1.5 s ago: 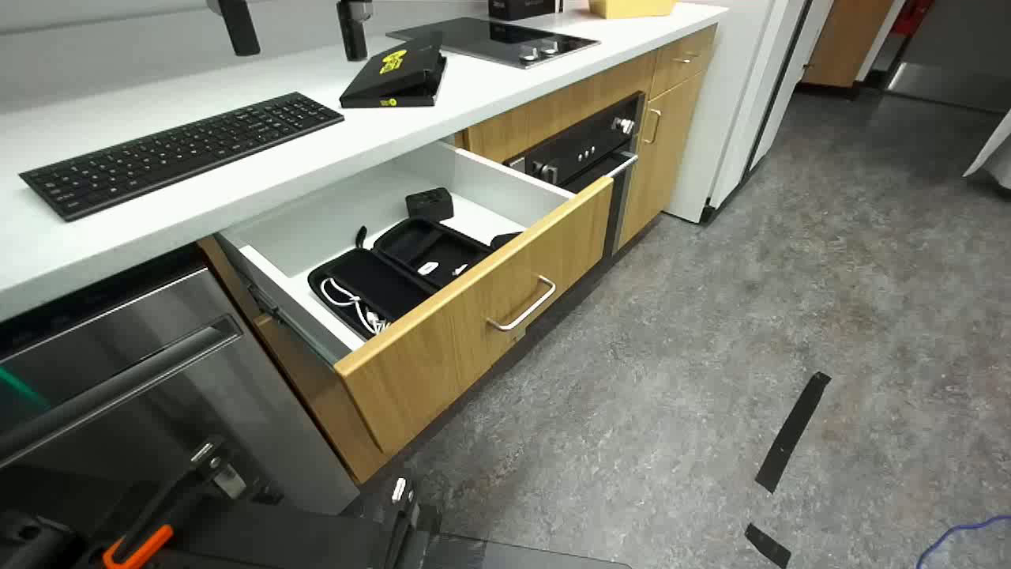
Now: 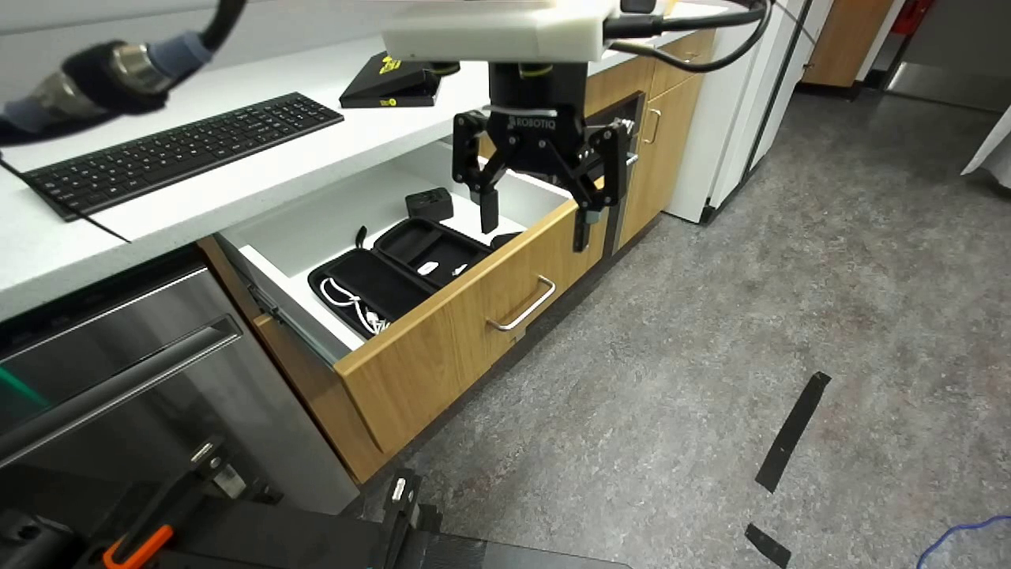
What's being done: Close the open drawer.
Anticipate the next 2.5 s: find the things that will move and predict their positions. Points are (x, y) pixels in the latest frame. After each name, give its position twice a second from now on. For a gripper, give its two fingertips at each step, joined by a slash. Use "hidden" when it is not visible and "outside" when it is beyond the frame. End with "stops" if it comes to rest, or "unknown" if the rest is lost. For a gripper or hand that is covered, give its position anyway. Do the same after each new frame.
wooden drawer with metal handle: (430, 284) (430, 284) (430, 284) (413, 279) (368, 258) (344, 236)
black two-finger robot gripper: (490, 231)/(580, 250) (522, 257)/(599, 278) (555, 284)/(618, 307) (554, 292)/(605, 315) (486, 260)/(530, 281) (433, 231)/(474, 248)

